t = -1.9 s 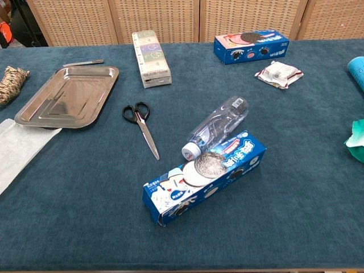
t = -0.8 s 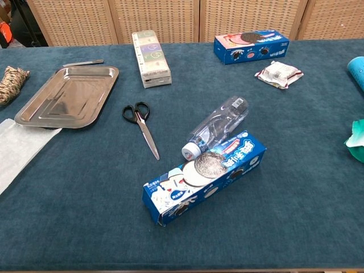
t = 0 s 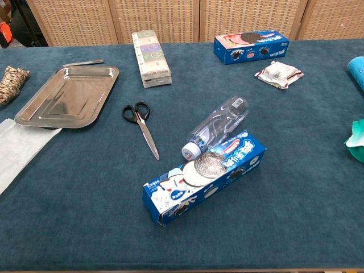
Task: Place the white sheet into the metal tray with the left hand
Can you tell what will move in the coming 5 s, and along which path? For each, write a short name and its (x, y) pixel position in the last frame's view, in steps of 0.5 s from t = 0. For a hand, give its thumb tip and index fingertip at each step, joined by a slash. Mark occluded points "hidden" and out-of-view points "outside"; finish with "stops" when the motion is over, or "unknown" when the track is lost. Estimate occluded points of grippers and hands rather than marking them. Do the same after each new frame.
white sheet: (10, 154) (10, 154) (10, 154) (10, 154) (10, 154) (11, 154) (12, 156) (11, 157) (11, 153) (10, 131) (11, 96)
left robot hand: outside outside (5, 165)/(0, 142) (2, 164)/(0, 142) (3, 174)/(0, 148) (6, 179)/(0, 150) (5, 188)/(2, 153) outside outside outside outside

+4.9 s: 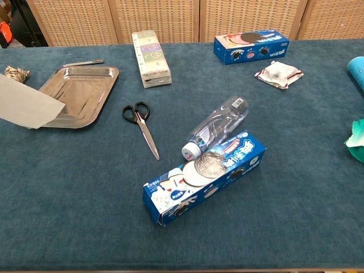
white sheet: (11, 100) (8, 77) (12, 84) (20, 89) (35, 92) (50, 92) (59, 89) (64, 88) (67, 88) (71, 96) (72, 96)
left robot hand: outside outside outside outside outside (24, 95)/(26, 90) (39, 95)/(40, 90) (51, 96)/(53, 91) (65, 97)/(61, 90) (84, 89)/(73, 71) (83, 77)/(72, 53)

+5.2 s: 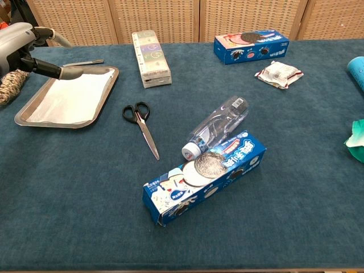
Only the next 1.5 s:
left robot hand: (82, 72)/(71, 46) (65, 89)/(66, 71) (70, 102)/(72, 86) (53, 91)/(53, 68)

